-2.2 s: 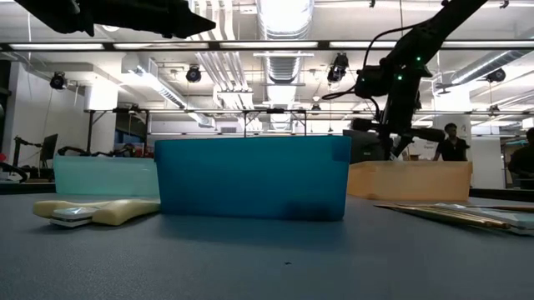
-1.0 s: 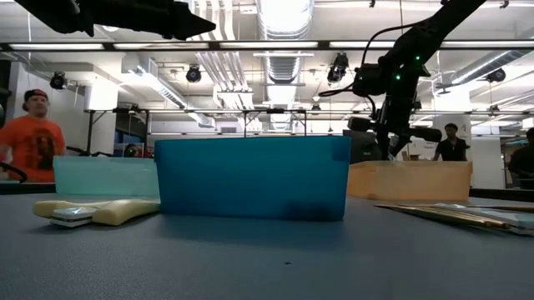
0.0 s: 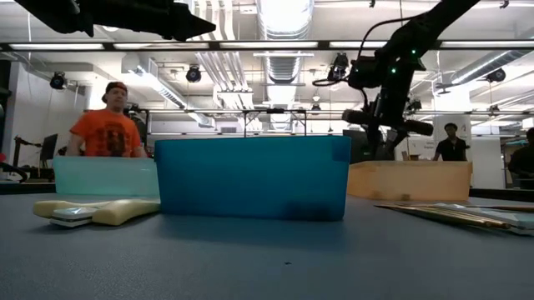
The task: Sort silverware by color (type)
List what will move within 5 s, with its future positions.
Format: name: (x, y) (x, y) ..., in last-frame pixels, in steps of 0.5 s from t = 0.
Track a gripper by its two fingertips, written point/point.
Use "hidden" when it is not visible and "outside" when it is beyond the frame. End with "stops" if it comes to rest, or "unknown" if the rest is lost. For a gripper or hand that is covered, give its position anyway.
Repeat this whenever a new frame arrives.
robot's left gripper: (211, 26)/(214, 27) (211, 28)/(214, 29) (206, 5)/(210, 5) (200, 13)/(204, 15) (201, 14)/(204, 16) (201, 14)/(204, 17) (201, 14)/(204, 17) (201, 16)/(205, 18) (201, 16)/(205, 18) (201, 16)/(205, 19) (202, 48)/(206, 48)
robot's right gripper: (372, 157)/(380, 159) (383, 156)/(390, 156) (379, 170)/(392, 169) (382, 187)/(393, 185) (384, 194)/(392, 192) (387, 192)/(388, 192) (392, 176)/(392, 176) (409, 178)/(410, 178) (411, 179)/(413, 178) (401, 175)/(408, 173) (373, 140)/(378, 139)

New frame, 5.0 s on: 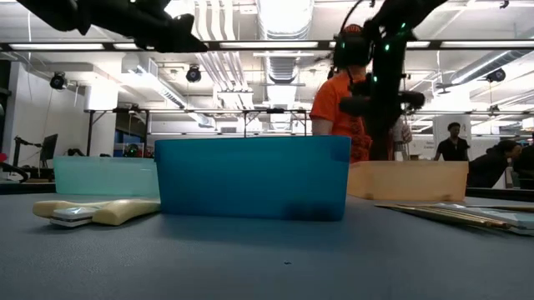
cream-handled knife: (85, 207) (85, 207) (85, 207) (85, 207) (85, 207) (85, 207) (85, 207) (85, 207) (78, 202) (58, 204) (47, 203)
cream-handled knife: (128, 210) (128, 210) (128, 210) (128, 210) (128, 210) (128, 210) (128, 210) (128, 210) (128, 210) (122, 210) (118, 210)
white-handled knife: (77, 216) (77, 216) (77, 216) (77, 216) (77, 216) (77, 216) (77, 216) (77, 216) (77, 216) (59, 214) (53, 213)
robot's left gripper: (202, 48)/(206, 48) (215, 26)/(217, 22) (184, 53)/(187, 46) (119, 89)/(125, 82) (87, 142)/(94, 140) (113, 167)/(119, 166) (121, 177)/(130, 177) (117, 188)/(128, 188) (105, 205)/(117, 206) (93, 214)/(100, 215) (84, 210)/(87, 210)
robot's right gripper: (373, 140)/(378, 139) (344, 107)/(348, 107) (339, 86)/(340, 88) (337, 80)/(338, 81) stops

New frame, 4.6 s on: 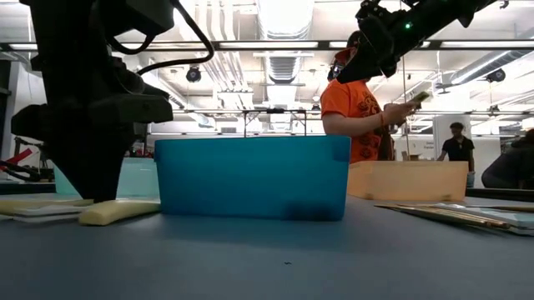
cream-handled knife: (53, 205) (45, 203) (53, 136) (150, 76) (217, 82) (239, 107) (235, 129) (232, 141) (228, 152) (227, 163) (227, 180)
robot's left gripper: (93, 214)/(98, 215) (72, 203)/(74, 203) (86, 142)/(88, 142) (167, 81)/(169, 79) (228, 85)/(231, 84) (249, 112)/(253, 110) (244, 135)/(249, 133) (236, 145)/(241, 144) (229, 153)/(235, 152) (236, 157)/(242, 156) (234, 176)/(241, 175)
robot's right gripper: (337, 81)/(338, 82) (337, 81)/(338, 82) (337, 81)/(338, 82) (337, 81)/(338, 82) (350, 92)/(351, 93) (362, 75)/(363, 76) (372, 62)/(373, 64) stops

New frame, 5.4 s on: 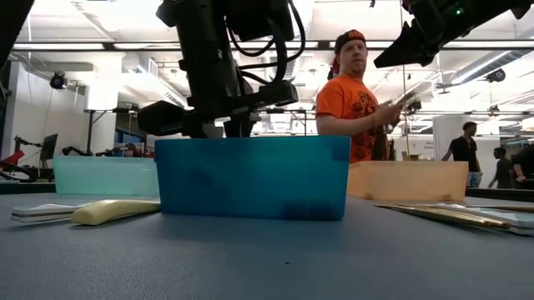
cream-handled knife: (225, 183) (225, 185) (229, 198) (233, 208) stops
robot's left gripper: (230, 178)/(237, 177) (229, 178)/(239, 177) (235, 139)/(241, 138) (249, 112)/(249, 112) (241, 70)/(241, 70) (230, 16)/(230, 16) (202, 36)/(202, 36) (186, 26)/(186, 26) stops
robot's right gripper: (373, 65)/(373, 67) (373, 65)/(373, 67) (371, 62)/(372, 64) (364, 70)/(366, 73) (341, 98)/(343, 101) (311, 102)/(313, 104) (287, 133)/(291, 134) (277, 156)/(282, 156) (268, 178)/(269, 178) (261, 186)/(261, 186) (262, 188)/(262, 188)

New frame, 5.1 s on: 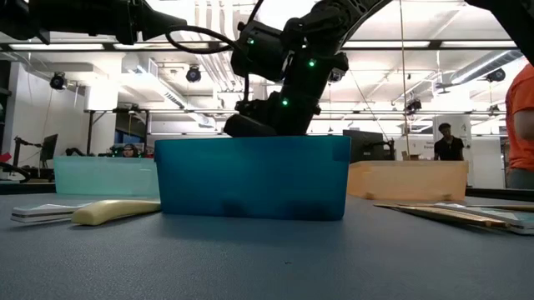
robot's right gripper: (262, 188)/(262, 188) (269, 194)/(269, 194) (284, 196)/(284, 195) (298, 195)/(298, 195) (300, 185)/(300, 185) (297, 150)/(297, 150) (331, 108)/(331, 108) (395, 127)/(395, 127) (480, 163)/(480, 163) (502, 191)/(505, 191) (498, 211)/(505, 208)

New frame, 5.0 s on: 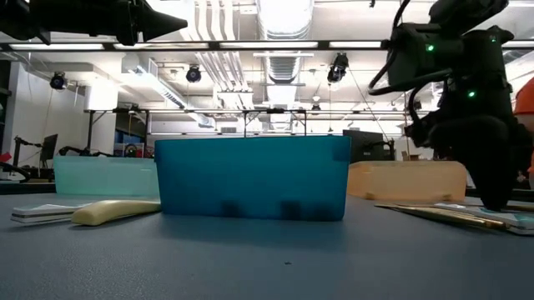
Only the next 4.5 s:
slim gold utensil: (499, 208) (499, 208) (494, 201) (454, 148) (339, 31) (288, 16) (282, 16) (278, 17) (268, 21) (277, 22)
robot's left gripper: (186, 23)/(186, 23) (187, 23)/(187, 23) (187, 22)/(187, 22) (185, 5)/(185, 5) outside outside outside outside outside outside
robot's right gripper: (499, 211)/(506, 208) (498, 219)/(501, 217) (484, 205)/(485, 205) (405, 127)/(405, 127) outside outside outside outside outside outside

